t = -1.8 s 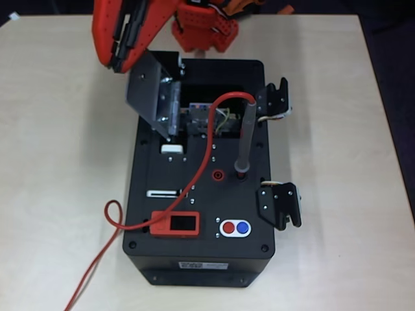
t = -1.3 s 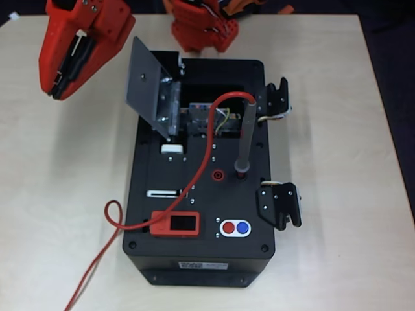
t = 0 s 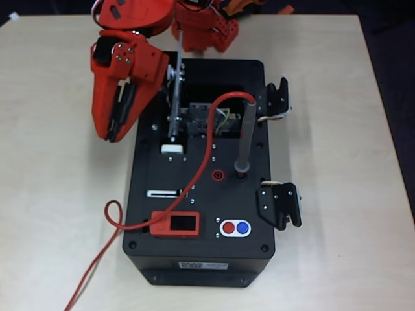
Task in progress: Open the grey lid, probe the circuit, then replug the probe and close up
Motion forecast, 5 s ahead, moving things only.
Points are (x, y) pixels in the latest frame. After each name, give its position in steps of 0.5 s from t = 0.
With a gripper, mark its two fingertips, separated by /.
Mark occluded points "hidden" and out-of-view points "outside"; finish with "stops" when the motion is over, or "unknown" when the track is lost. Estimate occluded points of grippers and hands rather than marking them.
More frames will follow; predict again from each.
grey hinged lid: (176, 85) (202, 102) (213, 110) stops
red robot gripper: (106, 139)/(112, 141) (161, 146)/(168, 147) (199, 122)/(209, 123) (210, 61)/(221, 60) outside outside outside outside outside outside outside

